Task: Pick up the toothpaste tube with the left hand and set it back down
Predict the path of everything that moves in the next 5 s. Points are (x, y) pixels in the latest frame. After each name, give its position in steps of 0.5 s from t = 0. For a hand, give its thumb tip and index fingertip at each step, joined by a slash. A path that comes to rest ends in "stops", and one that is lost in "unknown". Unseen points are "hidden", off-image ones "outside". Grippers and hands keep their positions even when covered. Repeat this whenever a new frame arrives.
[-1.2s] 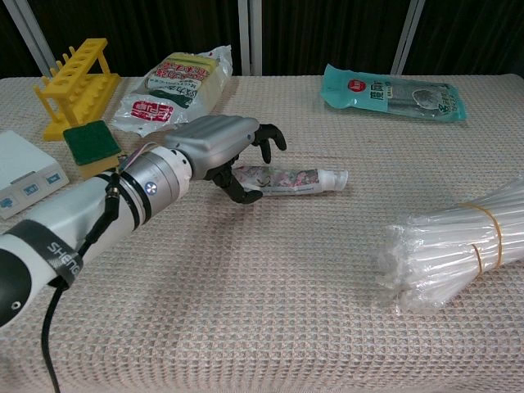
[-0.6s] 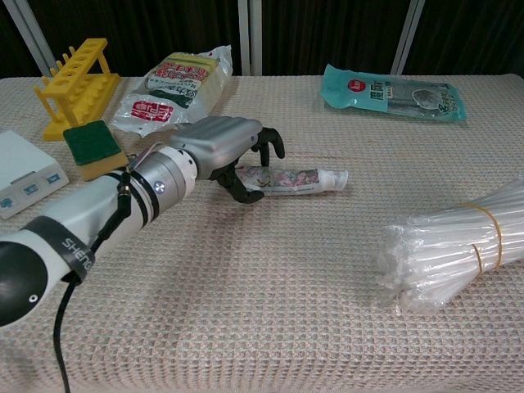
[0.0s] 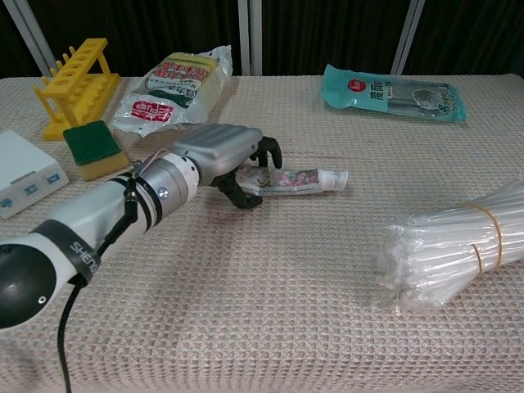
floral toothpaste tube: (288, 181) (288, 179) (301, 167) (325, 137) (353, 91) (365, 88) (371, 83) (375, 83) (361, 87) (341, 99) (310, 107)
left robot hand: (260, 201)/(278, 166) (263, 199)/(275, 167) (281, 185)/(290, 154) (306, 161)/(304, 130) (325, 120)/(316, 98) (336, 115)/(327, 97) (343, 107)/(332, 96) (345, 107)/(335, 94) (337, 107)/(326, 93) (329, 107)/(316, 93) (307, 93)/(295, 83)
right robot hand: outside outside outside outside outside outside outside outside outside (315, 2)/(316, 12) (268, 15)/(278, 42)

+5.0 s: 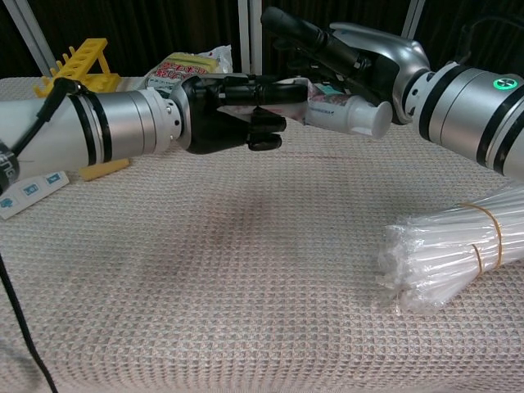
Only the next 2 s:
floral toothpaste tube: (308, 107) (283, 103) (266, 106) (248, 126) (228, 151)
left robot hand: (305, 93)/(293, 82) (281, 89)/(271, 78) (263, 96)/(259, 83) (198, 69)/(185, 48) (117, 32)/(87, 0)

